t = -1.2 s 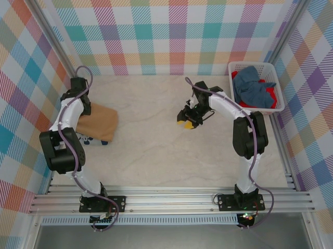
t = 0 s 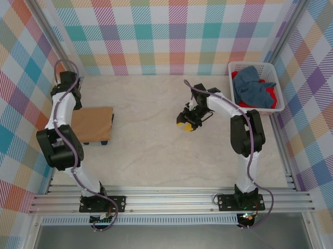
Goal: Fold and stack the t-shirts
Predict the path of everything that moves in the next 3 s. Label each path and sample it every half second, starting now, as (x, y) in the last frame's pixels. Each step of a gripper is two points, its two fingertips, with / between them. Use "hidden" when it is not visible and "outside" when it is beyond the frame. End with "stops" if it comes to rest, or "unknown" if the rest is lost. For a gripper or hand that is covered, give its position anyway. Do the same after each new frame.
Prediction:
robot's left gripper: (58, 110)/(69, 108) (99, 130)/(105, 124) (116, 133)/(122, 128) (108, 138)/(114, 133) (114, 131)/(131, 123) (93, 146)/(113, 142) (97, 131)/(115, 127)
robot's right gripper: (177, 126)/(184, 130) (178, 128)/(184, 132) (189, 125)/(196, 129) (203, 126)/(211, 130) (225, 119)/(242, 129) (229, 132)/(248, 136) (226, 122)/(244, 125)

